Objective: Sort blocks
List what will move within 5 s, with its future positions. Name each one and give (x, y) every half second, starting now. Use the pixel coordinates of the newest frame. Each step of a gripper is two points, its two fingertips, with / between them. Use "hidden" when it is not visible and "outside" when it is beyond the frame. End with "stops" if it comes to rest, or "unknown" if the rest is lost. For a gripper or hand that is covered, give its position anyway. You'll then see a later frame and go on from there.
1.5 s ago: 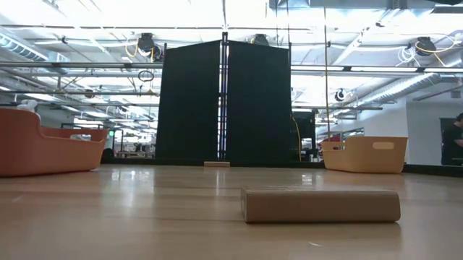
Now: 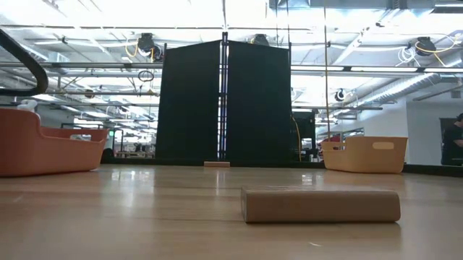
robot's left gripper: outside outside (323, 24)/(331, 5) outside outside outside (433, 71)/outside (258, 106)/(259, 105) (216, 140)/(216, 139) (215, 154)/(214, 155) (212, 161)/(211, 163)
robot's right gripper: outside outside outside outside outside outside outside outside (389, 6)/(389, 6) (376, 17)/(376, 17) (377, 19)/(377, 19)

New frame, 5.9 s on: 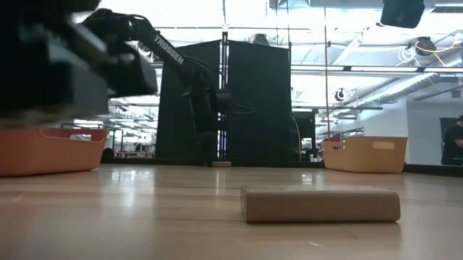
wooden block: (217, 164) (261, 118) hidden hidden hidden hidden hidden hidden hidden hidden hidden
robot's left gripper: (210, 167)/(210, 167) (243, 129)/(244, 127) (341, 57)/(342, 47) outside outside outside outside (373, 39)/outside (280, 97)/(290, 73) (285, 161)/(309, 153) (285, 212)/(313, 221)
robot's right gripper: (385, 22)/(385, 22) (389, 19)/(389, 19) outside outside outside outside outside outside outside outside outside

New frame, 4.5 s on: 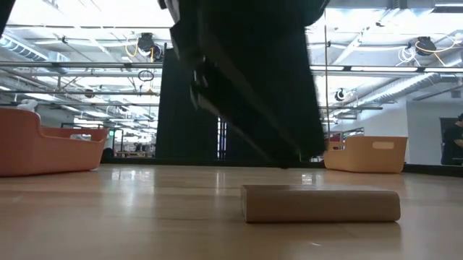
wooden block: (320, 204) (320, 204) (320, 204) (380, 105) hidden hidden hidden hidden hidden hidden hidden
robot's left gripper: (289, 164)/(316, 156) (286, 218)/(314, 229) (280, 221)/(289, 230) (340, 121)/(348, 122) (457, 17)/outside outside outside outside outside (319, 62)/(319, 43) (234, 30)/(228, 17)

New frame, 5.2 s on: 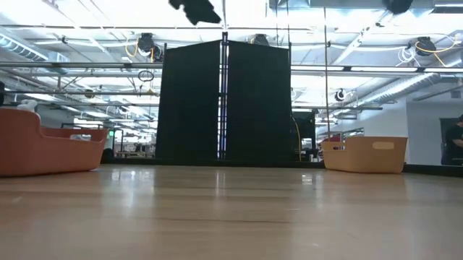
robot's left gripper: (220, 22)/(214, 12) (182, 48)/(179, 38) (161, 43)/(159, 31) (151, 68)/(151, 55) (128, 76)/(129, 61) (121, 71)/(124, 59) (124, 98)/(128, 90) stops
robot's right gripper: outside (327, 0)/(327, 0) (344, 21)/(344, 21) (350, 62)/(350, 62) (357, 77)/(357, 77) (362, 93)/(362, 93) (360, 98)/(360, 98) stops

